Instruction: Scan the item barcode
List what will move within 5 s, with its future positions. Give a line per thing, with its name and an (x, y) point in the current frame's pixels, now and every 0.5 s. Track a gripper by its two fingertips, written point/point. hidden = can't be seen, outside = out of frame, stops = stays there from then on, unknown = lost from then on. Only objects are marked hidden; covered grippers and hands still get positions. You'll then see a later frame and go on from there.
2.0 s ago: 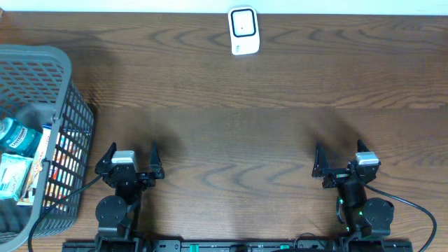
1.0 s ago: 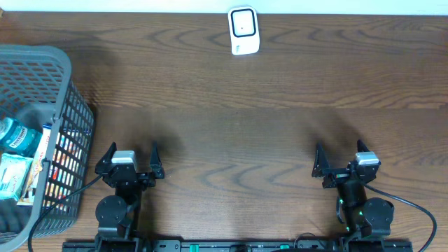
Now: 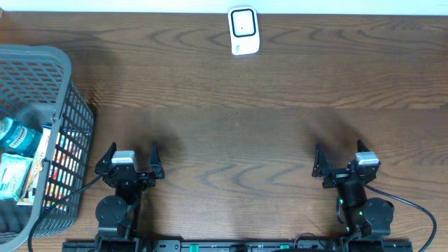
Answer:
robot's left gripper: (116, 144)/(153, 143) (116, 144)/(153, 143) (125, 145)/(161, 146) (115, 128)/(156, 131) (120, 101)/(161, 103) (115, 95)/(159, 100) (75, 65)/(127, 62) outside outside (6, 152)/outside (22, 147)/outside

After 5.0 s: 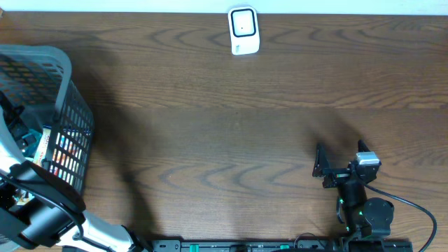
teal mouthwash bottle: (17, 136) (17, 136) (17, 136) (17, 136) (17, 136) hidden (7, 53) (138, 49) hidden hidden hidden
robot's left gripper: (22, 147)/outside (19, 142)/outside (20, 141)/outside (27, 146)/(5, 129) (22, 147)/(2, 126) outside (13, 77)/outside (142, 60)/(141, 24) (201, 98)/(220, 77) (219, 111)/(247, 105) (223, 120)/(249, 117)

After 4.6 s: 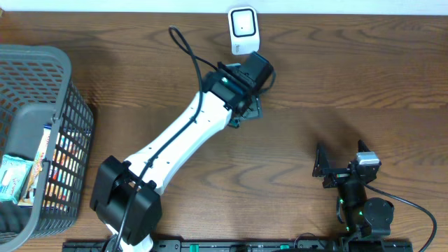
robot's left gripper: (221, 112)/(248, 108) (223, 121)/(249, 118) (232, 116)/(258, 113) (233, 115)/(260, 112) (229, 117)/(262, 113) (230, 98)/(267, 101) (150, 52)/(196, 42) outside outside (1, 193)/outside (9, 196)/(9, 171)

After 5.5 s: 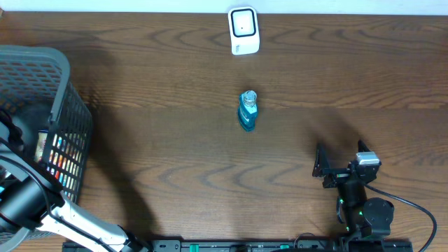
small orange and white packet: hidden hidden hidden hidden hidden hidden hidden (32, 118) (38, 82) (153, 85) (196, 110)
robot's left gripper: (12, 191)/(12, 186) (11, 183)/(11, 182) outside (34, 189)/(19, 161) (56, 169)/(38, 141) (68, 162)/(52, 135) (66, 155)/(64, 150) (16, 115)/(14, 112) (2, 70)/outside (151, 78)/(153, 75) (193, 107)/(195, 105)

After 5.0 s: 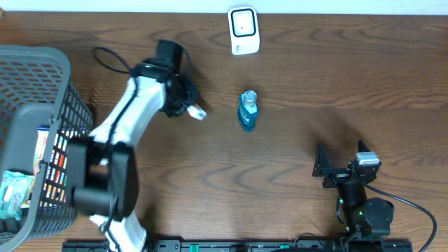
small orange and white packet: (194, 110) (219, 115) (225, 119) stops
robot's left gripper: (191, 105)/(193, 103) (217, 109)/(220, 107) (219, 113)/(227, 109) (211, 115)/(230, 104) (182, 93)/(202, 78) (94, 94)/(118, 73) (10, 154)/(20, 117) outside outside (29, 201)/(19, 170) (60, 191)/(36, 175)

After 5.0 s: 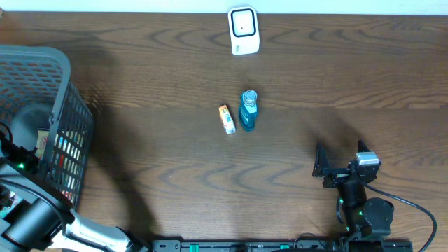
pale yellow snack bag: (52, 167) (53, 166) (36, 150) (13, 122) (9, 92) (85, 74) (166, 93) (192, 113) (196, 121) (200, 129) (202, 131)
robot's left gripper: (60, 191)/(36, 175) (54, 182)/(51, 179) (48, 172)/(47, 171) outside outside (83, 57)/(85, 55) (166, 75)/(168, 75) (192, 99)/(194, 100) (195, 110)/(205, 112) (186, 107)/(212, 113) (149, 57)/(190, 61)

